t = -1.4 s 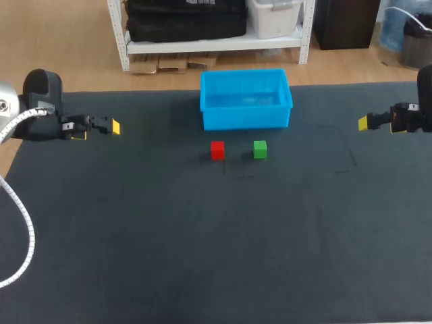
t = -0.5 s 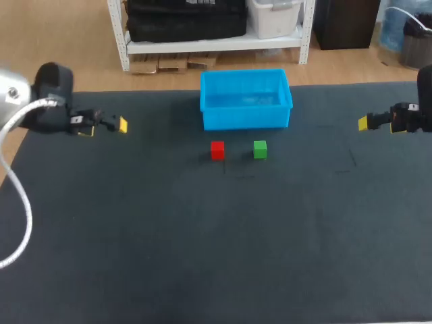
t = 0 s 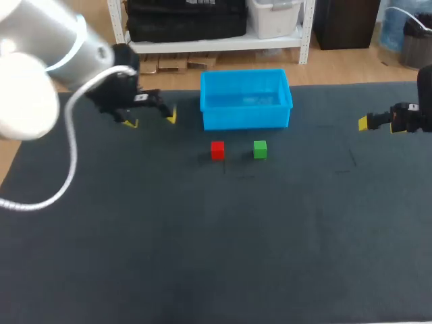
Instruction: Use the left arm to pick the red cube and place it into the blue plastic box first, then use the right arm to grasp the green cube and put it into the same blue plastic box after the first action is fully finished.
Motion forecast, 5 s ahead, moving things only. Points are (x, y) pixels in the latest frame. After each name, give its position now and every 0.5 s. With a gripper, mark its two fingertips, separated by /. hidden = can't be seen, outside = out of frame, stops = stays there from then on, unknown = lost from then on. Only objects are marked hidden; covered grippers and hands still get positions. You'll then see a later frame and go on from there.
robot's left gripper: (134, 124)/(169, 121) (147, 119)/(182, 115) (150, 123)/(187, 118) (180, 119)/(218, 115) (187, 120)/(224, 116) (193, 133)/(230, 131) (192, 144)/(228, 141) (195, 150)/(230, 146) (198, 151)/(232, 148) (195, 151)/(230, 148) (208, 151)/(221, 150)

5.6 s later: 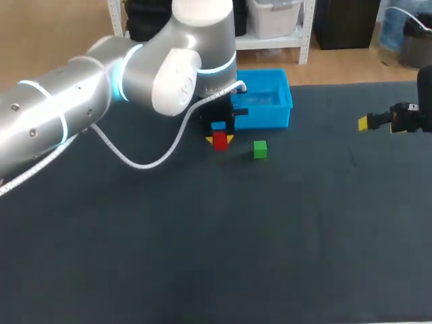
red cube: (220, 140) (217, 108) (207, 103) (207, 97) (208, 90) (209, 85) (216, 87) (221, 90) (224, 95) (227, 101) (231, 108)
robot's left gripper: (212, 141)/(224, 140) (209, 108)/(222, 108) (200, 102)/(214, 102) (198, 98)/(211, 99) (202, 89)/(214, 89) (205, 82)/(217, 83) (212, 83)/(222, 83) (217, 89)/(228, 90) (219, 93)/(230, 94) (219, 96)/(230, 97) (217, 97)/(233, 98)

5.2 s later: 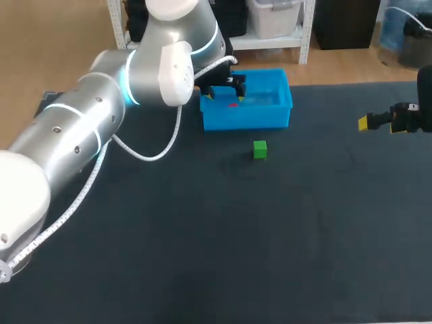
robot's left gripper: (213, 97)/(238, 98) (211, 89)/(243, 92) (206, 76)/(239, 78) (191, 77)/(225, 80) (171, 103)/(207, 106) (160, 132)/(195, 136) (157, 134)/(191, 139) stops
robot's right gripper: (360, 128)/(390, 130) (360, 128)/(390, 130) (360, 128)/(390, 130) (360, 128)/(390, 130) (360, 128)/(390, 130) (360, 128)/(390, 130) (360, 128)/(390, 130) (358, 127)/(388, 126) (316, 129)/(348, 120) (294, 135)/(330, 124) (292, 136)/(331, 127)

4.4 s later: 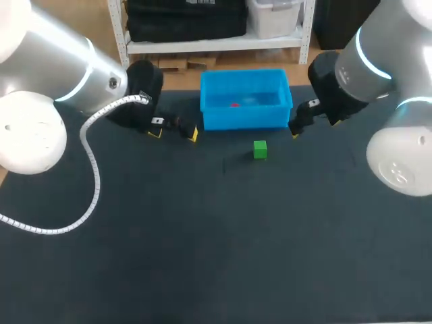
green cube: (260, 150) (260, 150) (260, 150) (260, 150) (260, 150) (260, 150) (260, 150) (260, 150) (262, 150) (265, 144) (267, 130)
robot's right gripper: (294, 135)/(330, 124) (294, 136)/(331, 124) (279, 140)/(319, 138) (260, 145)/(297, 143) (253, 148)/(289, 144) (247, 151)/(282, 147) (248, 151)/(282, 147) (248, 152)/(282, 148) (252, 153)/(275, 151) (259, 153)/(271, 152) (259, 133)/(272, 133)

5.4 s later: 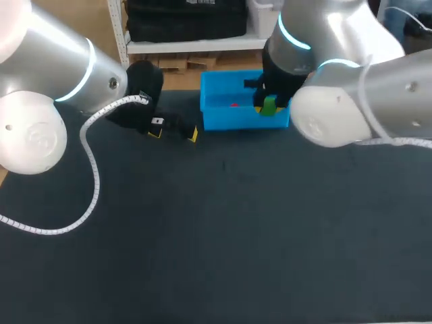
green cube: (269, 106) (277, 94) (280, 95) (275, 93) (268, 88) (263, 81) (259, 77) (257, 83) (256, 88) (256, 94) (255, 109)
robot's right gripper: (260, 111)/(273, 112) (268, 97)/(281, 98) (271, 98)/(284, 98) (265, 95)/(278, 95) (260, 90)/(272, 91) (256, 81)/(268, 81) (251, 79)/(263, 79) (251, 85)/(262, 85) (252, 95)/(263, 95) (248, 97)/(266, 96) (238, 80)/(270, 79)

